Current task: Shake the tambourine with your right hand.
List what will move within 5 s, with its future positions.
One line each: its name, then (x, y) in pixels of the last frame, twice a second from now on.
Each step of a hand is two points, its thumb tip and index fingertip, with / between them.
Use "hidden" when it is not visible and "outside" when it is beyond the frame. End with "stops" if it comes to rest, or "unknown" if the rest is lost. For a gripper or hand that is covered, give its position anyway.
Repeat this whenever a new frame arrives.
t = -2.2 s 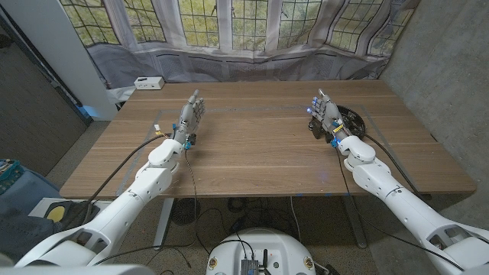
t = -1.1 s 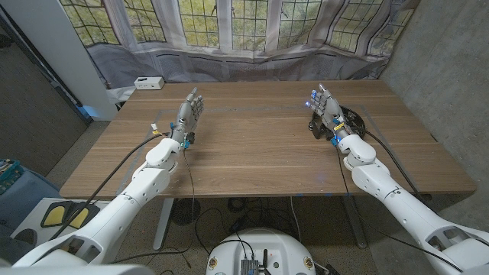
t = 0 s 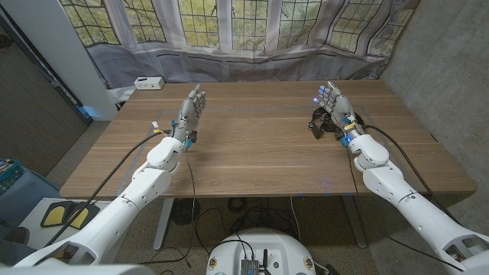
right robot hand: (329, 82)/(322, 88) (336, 81)/(329, 86) (343, 80)/(336, 85) (348, 81)/(342, 86) (351, 82)/(345, 86) (351, 82)/(349, 85) (348, 83)/(350, 83) (345, 85)/(349, 82) (341, 89)/(347, 83) (337, 92)/(346, 84) (334, 97)/(343, 85)

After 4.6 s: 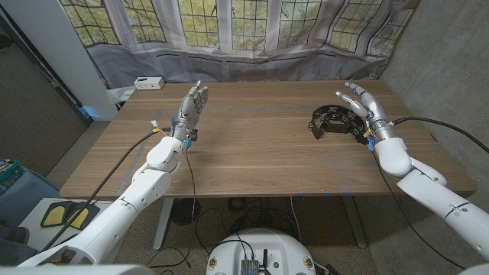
right robot hand: (336, 93)/(345, 84) (333, 98)/(343, 86) (330, 103)/(340, 87) (329, 108)/(338, 91) (329, 112)/(336, 94) (329, 115)/(334, 96) (329, 119)/(332, 101) (329, 122)/(330, 106) (329, 125)/(330, 111) (329, 127)/(330, 114) (331, 129)/(330, 117)

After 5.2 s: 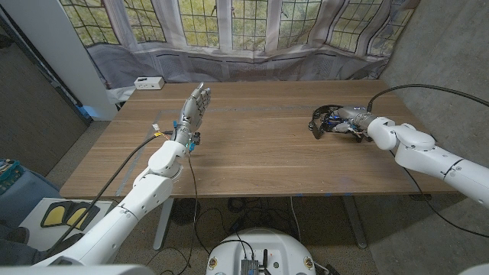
black half-moon tambourine: (337, 123) (337, 123) (337, 123) (336, 123) (336, 122) (337, 119) (340, 113) (341, 106) (343, 96) (341, 88) (337, 81)
right robot hand: (332, 130)/(330, 118) (335, 131)/(331, 121) (335, 132)/(332, 123) (335, 132)/(332, 123) (335, 131)/(332, 122) (335, 129)/(331, 121) (335, 126)/(331, 117) (336, 120)/(332, 111) (337, 112)/(333, 103) (334, 106)/(331, 97) (329, 100)/(327, 91)

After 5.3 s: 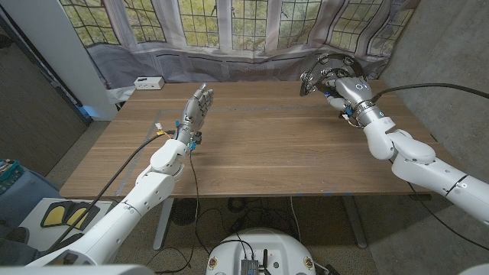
black half-moon tambourine: (335, 77) (345, 67) (368, 70) (372, 74) (376, 79) (379, 80) (368, 69) (351, 60) (325, 64) (303, 80) (300, 94)
right robot hand: (326, 96)/(325, 87) (334, 82)/(335, 73) (352, 75)/(361, 67) (361, 75)/(366, 72) (370, 76)/(370, 77) (375, 74)/(374, 78) (361, 64)/(367, 63) (342, 61)/(352, 55) (318, 72)/(323, 60) (300, 91)/(300, 77) (297, 105)/(294, 92)

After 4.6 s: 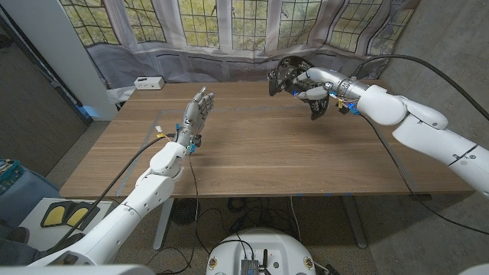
black half-moon tambourine: (300, 83) (300, 96) (305, 88) (316, 75) (340, 63) (365, 63) (380, 70) (382, 77) (379, 82) (374, 73) (364, 64)
right robot hand: (297, 95)/(296, 81) (297, 108)/(293, 95) (302, 100)/(299, 86) (311, 86)/(312, 72) (330, 70)/(338, 59) (356, 62)/(364, 59) (374, 66)/(377, 68) (378, 72)/(378, 75) (378, 76)/(375, 79) (370, 68)/(371, 70) (358, 62)/(364, 60)

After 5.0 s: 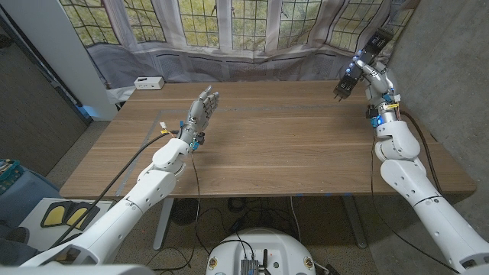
black half-moon tambourine: (364, 64) (343, 64) (324, 70) (309, 80) (310, 83) (310, 86) (315, 89) (323, 93) (329, 96) (334, 102) (336, 106)
right robot hand: (358, 62)/(364, 60) (335, 65)/(344, 59) (316, 76)/(323, 66) (304, 91)/(306, 76) (305, 94)/(306, 80) (307, 97)/(306, 83) (312, 100)/(311, 86) (319, 103)/(319, 90) (325, 106)/(324, 93) (329, 111)/(328, 99) (330, 115)/(329, 103)

